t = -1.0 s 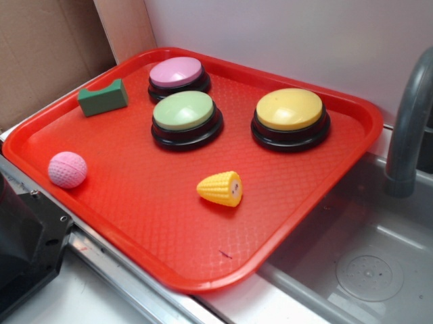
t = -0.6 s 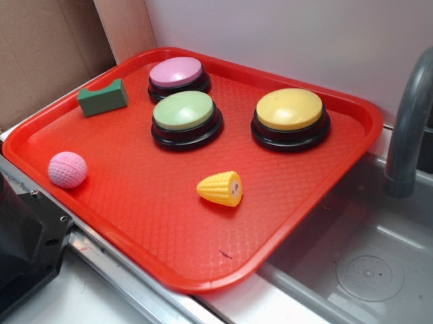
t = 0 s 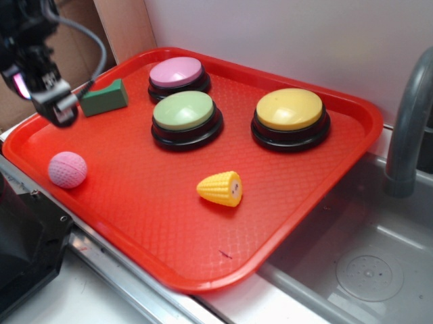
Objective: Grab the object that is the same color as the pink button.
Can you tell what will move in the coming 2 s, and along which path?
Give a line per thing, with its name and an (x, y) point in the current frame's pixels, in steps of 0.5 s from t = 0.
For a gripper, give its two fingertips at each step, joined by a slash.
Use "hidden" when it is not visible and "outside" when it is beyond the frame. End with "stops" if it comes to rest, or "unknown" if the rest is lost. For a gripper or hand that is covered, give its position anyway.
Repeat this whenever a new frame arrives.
pink dimpled ball: (68, 170) (68, 171) (72, 173) (72, 118) (70, 49)
robot's right gripper: (35, 97)/(65, 116) (52, 149)/(76, 173) (82, 172)/(99, 194) (80, 122)/(94, 139) (77, 44)/(94, 54)

